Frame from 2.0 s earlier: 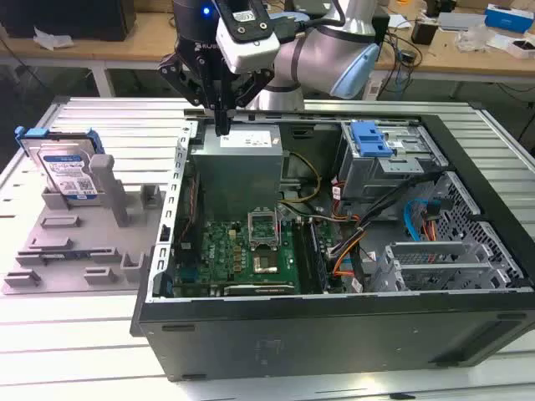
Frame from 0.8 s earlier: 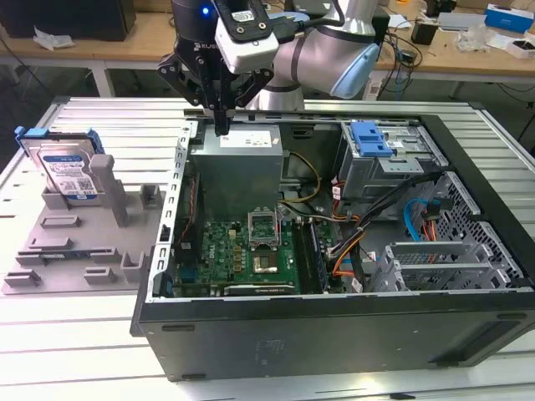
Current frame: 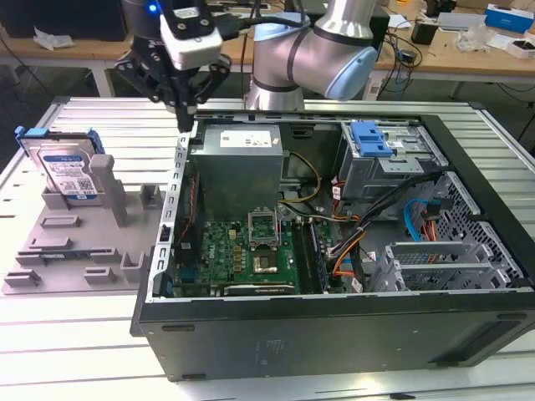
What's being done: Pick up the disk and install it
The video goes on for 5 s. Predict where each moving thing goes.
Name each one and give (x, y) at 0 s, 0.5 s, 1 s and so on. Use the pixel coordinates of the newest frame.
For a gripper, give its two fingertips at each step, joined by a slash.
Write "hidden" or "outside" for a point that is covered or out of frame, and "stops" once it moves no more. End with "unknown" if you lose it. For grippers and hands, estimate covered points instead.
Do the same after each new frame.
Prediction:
gripper: (187, 128)/(187, 128) (167, 125)/(167, 125) (147, 122)/(147, 122) (135, 119)/(134, 119) (122, 116)/(122, 116) (105, 112)/(104, 112) (93, 109)/(92, 109) (80, 107)/(79, 107) stops

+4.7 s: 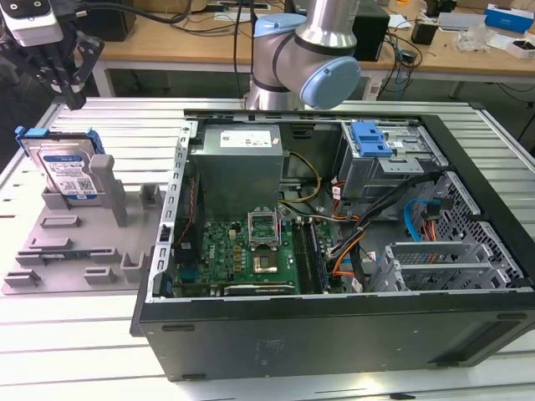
gripper: (78, 107)/(78, 107) (78, 107)/(77, 107) (77, 107)/(77, 107) (77, 107)/(76, 107) (77, 107)/(76, 107) (76, 107)/(75, 107) (78, 107)/(72, 108) (86, 104)/(62, 110) stops

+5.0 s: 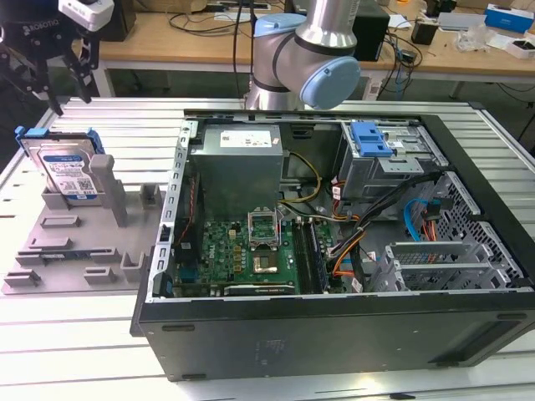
gripper: (85, 101)/(59, 112) (83, 101)/(60, 113) (81, 102)/(60, 114) (80, 102)/(60, 116) (78, 104)/(61, 118) (77, 105)/(62, 119) (76, 106)/(64, 121) (76, 107)/(65, 122) stops

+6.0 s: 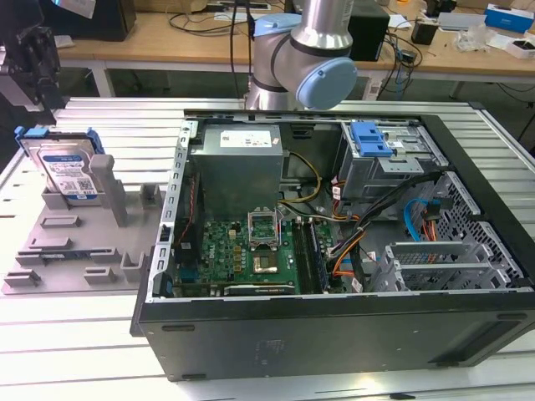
gripper: (58, 109)/(49, 124) (55, 110)/(46, 125) (50, 111)/(40, 125) (46, 112)/(36, 127) (44, 113)/(34, 127) (44, 115)/(34, 130) (43, 118)/(33, 133) (44, 122)/(35, 136) (46, 125)/(36, 139) (47, 127)/(37, 142) (47, 130)/(37, 145)

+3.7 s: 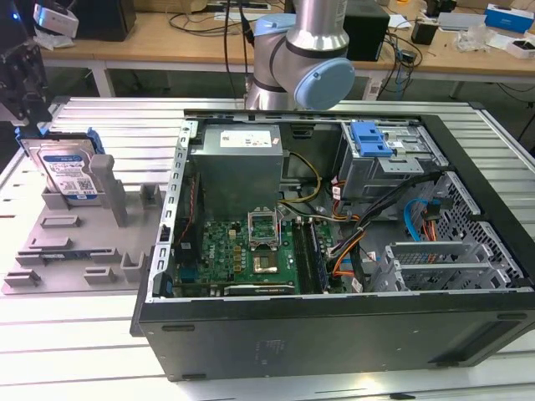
gripper: (45, 123)/(35, 137) (46, 126)/(37, 140) (47, 128)/(37, 143) (47, 130)/(37, 145) (47, 132)/(38, 147) (48, 134)/(39, 149) (49, 136)/(40, 151) (50, 138)/(41, 153) (51, 139)/(42, 154) stops

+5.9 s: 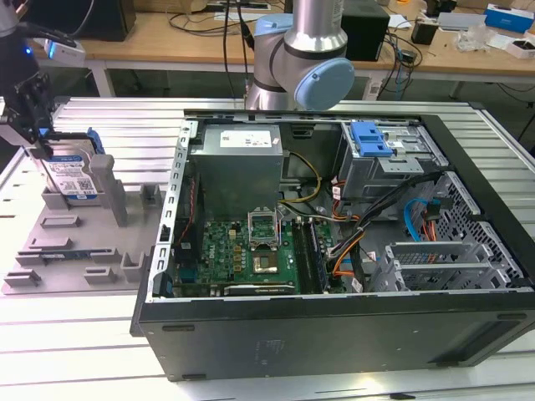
hard drive in blue caddy: (67, 167) (67, 167) (67, 167) (67, 167) (67, 167) (66, 164) (64, 160) (63, 156) (59, 149) (56, 143) (53, 137)
gripper: (52, 146)/(46, 158) (52, 147)/(46, 158) (52, 147)/(46, 158) (52, 148)/(46, 158) (52, 148)/(46, 158) (51, 144)/(45, 155) (49, 140)/(43, 150) (47, 135)/(40, 146) (43, 128)/(37, 138) (39, 119)/(32, 129) (34, 108)/(26, 118)

